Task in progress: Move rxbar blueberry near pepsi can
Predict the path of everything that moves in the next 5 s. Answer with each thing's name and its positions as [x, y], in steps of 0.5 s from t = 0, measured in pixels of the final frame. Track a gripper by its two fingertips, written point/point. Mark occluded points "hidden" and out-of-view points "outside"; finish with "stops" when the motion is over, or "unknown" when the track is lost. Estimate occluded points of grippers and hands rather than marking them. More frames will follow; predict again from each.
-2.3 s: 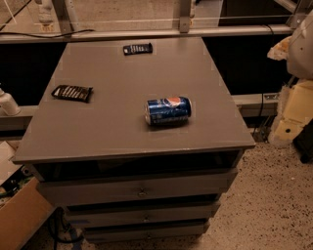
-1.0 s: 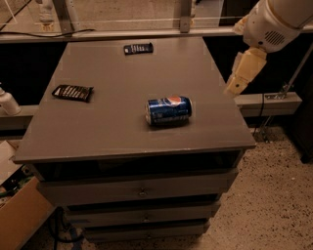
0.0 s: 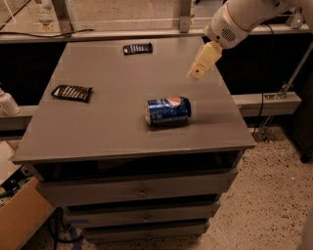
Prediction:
robot gripper with yellow fingers: [191, 78]/[203, 31] [182, 74]/[198, 30] [171, 66]/[191, 29] [160, 62]/[182, 30] [152, 58]/[175, 30] [144, 55]/[168, 30] [134, 55]/[156, 31] [130, 56]/[153, 32] [127, 58]/[151, 33] [123, 58]/[147, 35] [119, 58]/[143, 36]

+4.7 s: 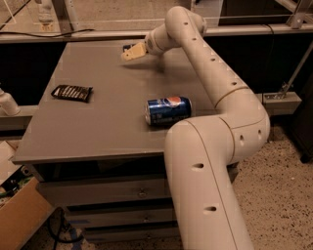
dark blue rxbar snack bar: [138, 49] [138, 49] [138, 49] [138, 49] [134, 49] [127, 50] [122, 49] [128, 44] [134, 38] [148, 10] hidden
robot gripper with yellow fingers: [122, 58]/[146, 35] [119, 58]/[142, 36] [117, 59]/[140, 38] [118, 61]/[139, 39] [122, 60]/[137, 42] [128, 57]/[136, 46] [132, 55]/[134, 48] [134, 41]/[137, 36] [137, 27]/[140, 23] outside outside

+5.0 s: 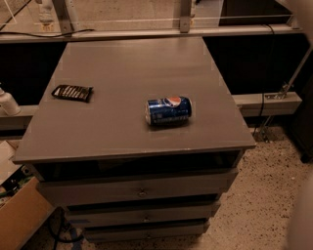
dark blue rxbar snack bar: hidden hidden [186, 67] [195, 73] stops
robot gripper with yellow fingers: outside outside outside outside outside outside outside outside [166, 3]/[193, 0] [164, 26]/[193, 1] [164, 37]/[194, 3]

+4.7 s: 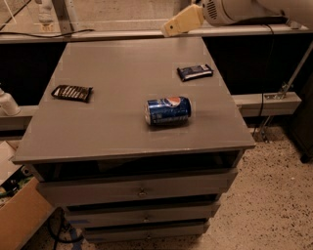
dark blue rxbar snack bar: [195, 73] [195, 73] [195, 73] [195, 73] [195, 73] [195, 73] [195, 73] [193, 73] [188, 75] stops
robot gripper with yellow fingers: [163, 33]/[193, 1] [165, 39]/[194, 4] [167, 45]/[195, 7] [169, 53]/[195, 14] [171, 65]/[195, 28] [173, 77]/[195, 42] [171, 85]/[191, 52] [170, 86]/[186, 59] [175, 82]/[181, 69] [178, 81]/[182, 72] [179, 81]/[183, 73]

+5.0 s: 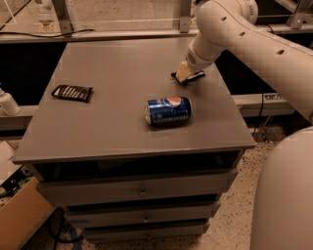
dark blue rxbar snack bar: [188, 75] [196, 72] [204, 69] [210, 69] [211, 75] [204, 88] [204, 98] [208, 105] [212, 107] [214, 109] [209, 120]
robot gripper with yellow fingers: [179, 81]/[183, 73] [189, 74]/[191, 67] [198, 68]/[200, 62] [205, 66]/[207, 60] [207, 72]/[209, 65] [200, 84]/[202, 76] [200, 94]/[201, 87] [203, 103]/[205, 95] [207, 106]/[209, 99] [209, 108]/[211, 101] [200, 114]/[213, 92]

